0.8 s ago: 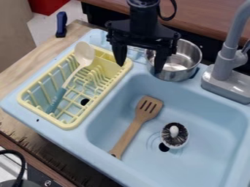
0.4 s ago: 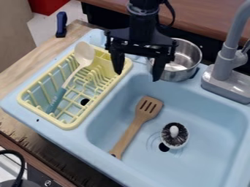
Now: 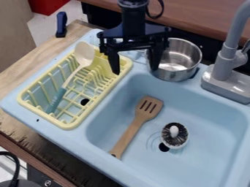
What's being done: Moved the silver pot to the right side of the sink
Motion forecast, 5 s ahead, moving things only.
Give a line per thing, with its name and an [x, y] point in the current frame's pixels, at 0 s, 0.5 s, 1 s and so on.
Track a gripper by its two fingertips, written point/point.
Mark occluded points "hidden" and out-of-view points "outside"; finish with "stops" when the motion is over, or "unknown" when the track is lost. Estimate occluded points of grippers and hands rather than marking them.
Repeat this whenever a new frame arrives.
silver pot with wire handle: [172, 59] [172, 59] [172, 59] [172, 59] [172, 60] [173, 62] [161, 65] [148, 75] [155, 107] [166, 128] [181, 143]
black robot gripper: [117, 74]/[154, 70] [129, 75]/[160, 65] [141, 76]/[167, 60] [145, 84]/[168, 67] [152, 85]/[163, 74] [154, 82]/[158, 76] [135, 83]/[141, 78] [116, 89]/[123, 87] [118, 109]/[126, 112] [130, 122]/[137, 125] [145, 135]/[152, 138]

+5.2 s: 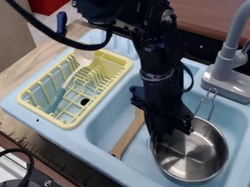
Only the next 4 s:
silver pot with wire handle: [190, 148] [193, 156] [194, 161] [192, 162] [189, 165] stops
black robot gripper: [154, 140]/[161, 143] [157, 146]/[164, 150] [160, 150]/[167, 154] [160, 151]/[171, 158] [157, 150]/[179, 166] [153, 145]/[181, 166] [145, 131]/[177, 150] [136, 109]/[172, 122] [132, 89]/[167, 97]

